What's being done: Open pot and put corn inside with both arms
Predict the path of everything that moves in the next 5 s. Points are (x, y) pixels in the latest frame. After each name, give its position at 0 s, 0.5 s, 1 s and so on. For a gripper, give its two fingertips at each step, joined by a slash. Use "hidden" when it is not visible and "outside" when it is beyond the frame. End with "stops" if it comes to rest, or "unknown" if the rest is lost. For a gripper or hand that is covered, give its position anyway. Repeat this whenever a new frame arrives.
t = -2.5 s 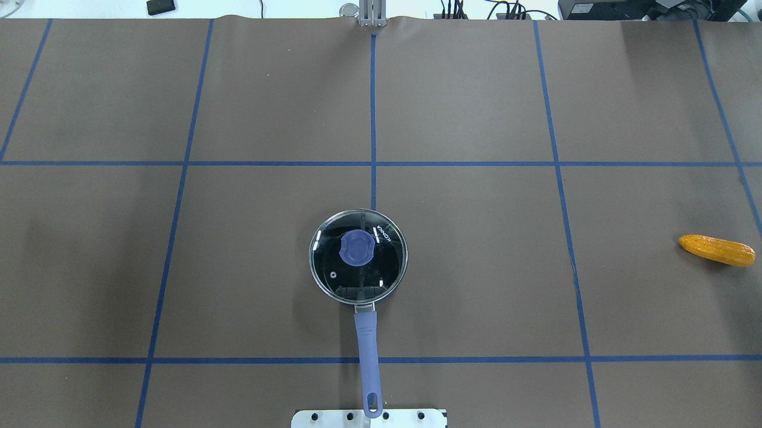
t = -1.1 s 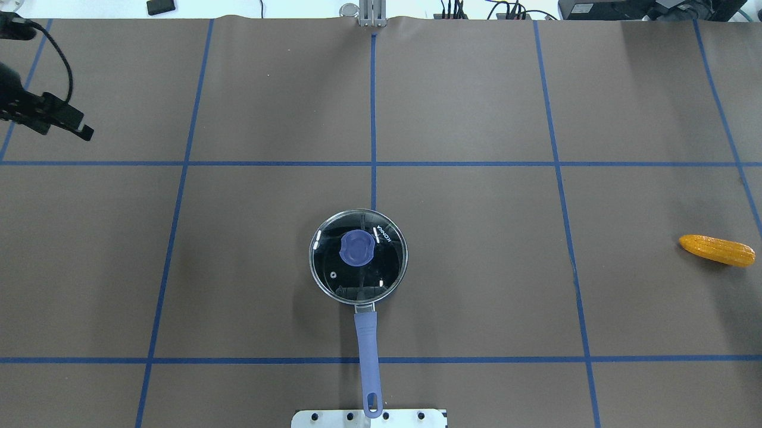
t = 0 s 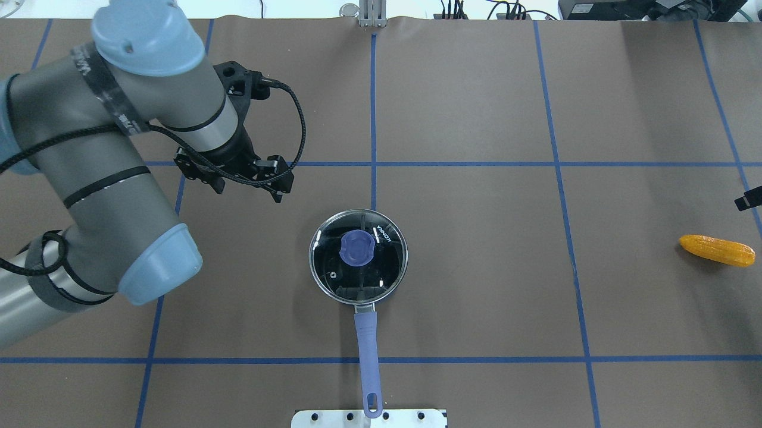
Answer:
yellow corn cob: (717, 250) (717, 250) (717, 250) (717, 250) (717, 250) (717, 250) (717, 250) (716, 246) (715, 242) (713, 234) (692, 202)
robot's left gripper: (222, 187)/(275, 196) (271, 202)/(321, 212) (286, 204)/(335, 215) (305, 211)/(355, 223) (316, 212)/(365, 224) (316, 213)/(366, 224) (317, 212)/(367, 224) (317, 213)/(366, 224) (317, 213)/(367, 225) (318, 215)/(367, 227) (330, 234)/(378, 248)
robot's right gripper: (741, 206)/outside (725, 218)/outside (722, 238)/(748, 210) (718, 250)/(739, 220) (713, 260)/(733, 228) (712, 270)/(730, 237) (722, 277)/(737, 245) (723, 272)/(732, 253) (723, 268)/(731, 251) (720, 248)/(730, 232) (698, 227)/(709, 211)

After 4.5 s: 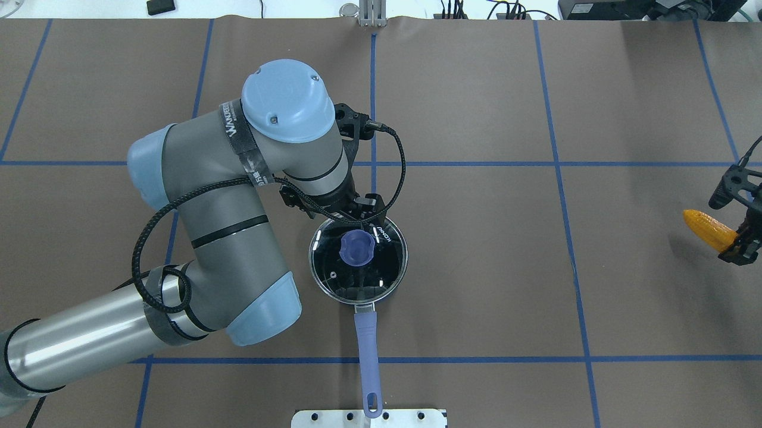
glass lid with blue knob: (358, 256) (358, 256) (359, 256) (359, 257) (360, 256) (357, 247) (347, 227) (299, 207) (244, 188) (192, 172) (154, 165)
yellow corn cob: (713, 233) (691, 200) (683, 193) (681, 191) (679, 190) (656, 181) (586, 171) (505, 191) (435, 214) (392, 237) (374, 254)
robot's left gripper: (318, 215)/(368, 227) (330, 235)/(379, 250) (337, 243)/(384, 257) (340, 245)/(381, 257) (343, 246)/(377, 256) (344, 242)/(376, 251) (330, 217)/(362, 226) (293, 196)/(324, 205) (228, 173)/(258, 185) (166, 158)/(194, 171) (133, 150)/(158, 164)
robot's right gripper: (719, 246)/(728, 230) (696, 226)/(708, 211) (684, 219)/(696, 204) (683, 218)/(695, 204) (683, 218)/(695, 203) (672, 211)/(685, 198) (583, 200)/(600, 190) (480, 217)/(501, 211) (413, 241)/(435, 235) (381, 269)/(404, 262) (363, 281)/(396, 272)

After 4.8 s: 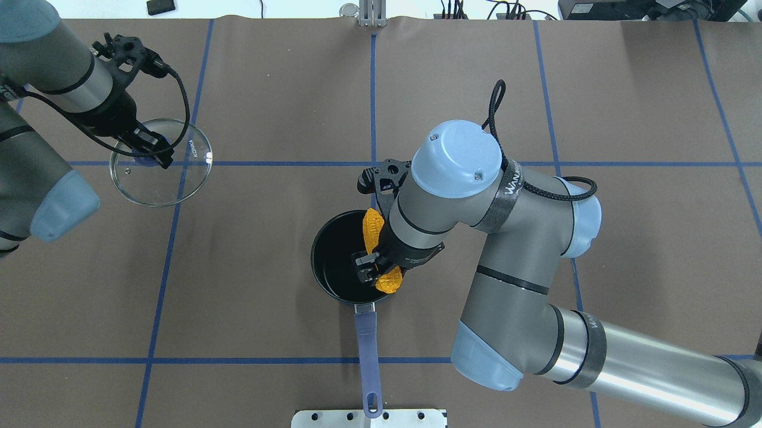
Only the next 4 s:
glass lid with blue knob: (161, 163) (144, 168) (123, 177) (120, 189) (125, 195) (130, 196) stops
yellow corn cob: (382, 251) (359, 259) stops
robot's left gripper: (141, 150)/(167, 164) (124, 156)/(147, 169) (102, 165)/(124, 178) (99, 178)/(121, 189) (100, 181)/(124, 193) (69, 152)/(103, 167) outside/(12, 141) outside outside
robot's right gripper: (372, 280)/(397, 273) (349, 280)/(398, 267) (350, 268)/(400, 256) (356, 262)/(406, 250) (363, 256)/(412, 244) (393, 208)/(441, 201) (495, 110)/(541, 101) (625, 78)/(675, 64) outside

